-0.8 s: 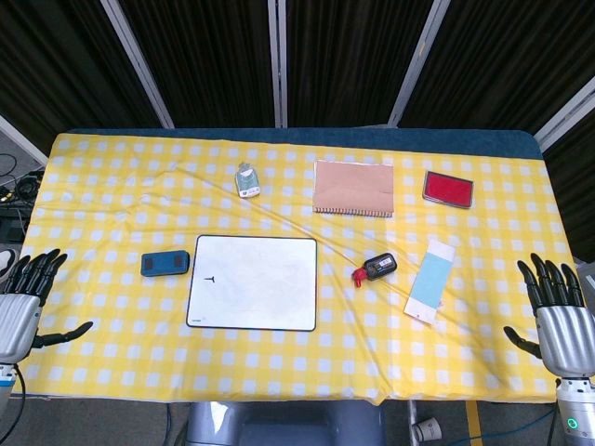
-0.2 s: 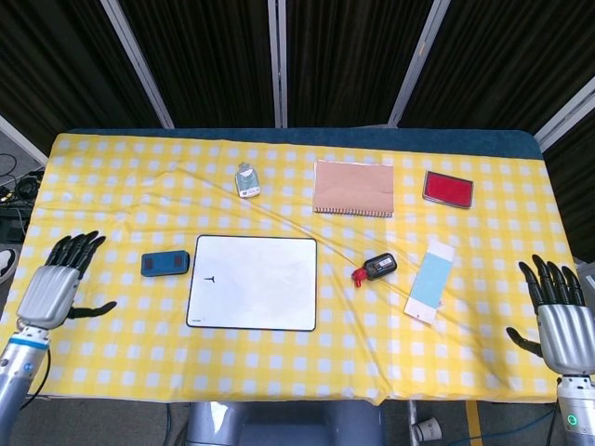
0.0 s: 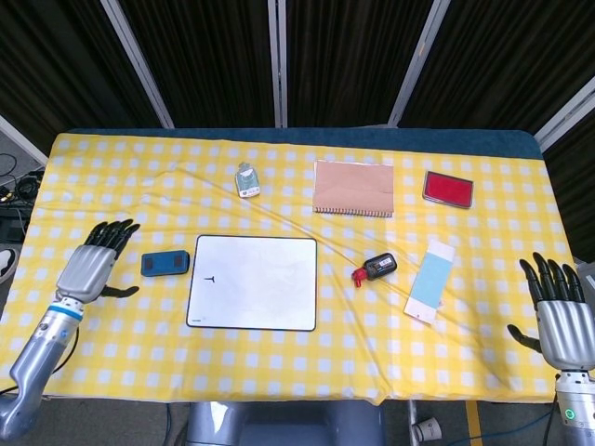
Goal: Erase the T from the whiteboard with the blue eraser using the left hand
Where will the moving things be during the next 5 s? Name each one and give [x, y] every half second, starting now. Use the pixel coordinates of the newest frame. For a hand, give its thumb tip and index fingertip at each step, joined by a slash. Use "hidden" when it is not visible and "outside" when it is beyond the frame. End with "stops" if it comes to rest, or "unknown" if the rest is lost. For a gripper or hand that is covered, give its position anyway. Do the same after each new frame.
blue eraser: [165, 263] [165, 263] [165, 263] [186, 263] [213, 266] [228, 269] [232, 282] [224, 272] [233, 283] [227, 277] [216, 265]
left robot hand: [139, 288]/[139, 225] [164, 271]/[177, 234] [170, 279]/[182, 249] [191, 278]/[201, 250] [219, 278]/[228, 253] [234, 281]/[244, 257] [238, 294]/[248, 270] [231, 283]/[239, 259] [239, 295]/[249, 271] [234, 288]/[243, 264] [224, 276]/[232, 252]

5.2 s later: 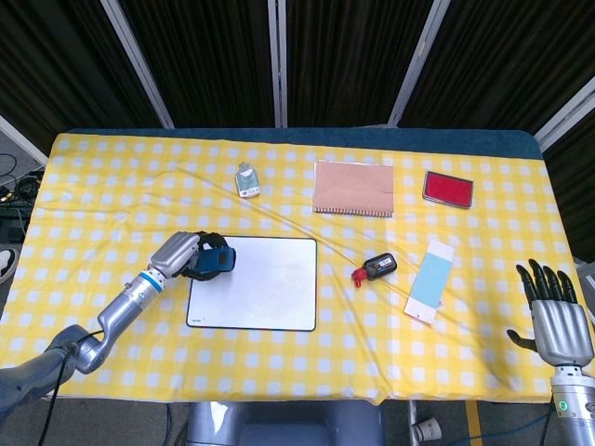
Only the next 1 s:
blue eraser: [212, 260] [165, 252] [167, 255]
left robot hand: [219, 272]/[227, 247] [173, 264]/[180, 239] [148, 270]/[153, 219]

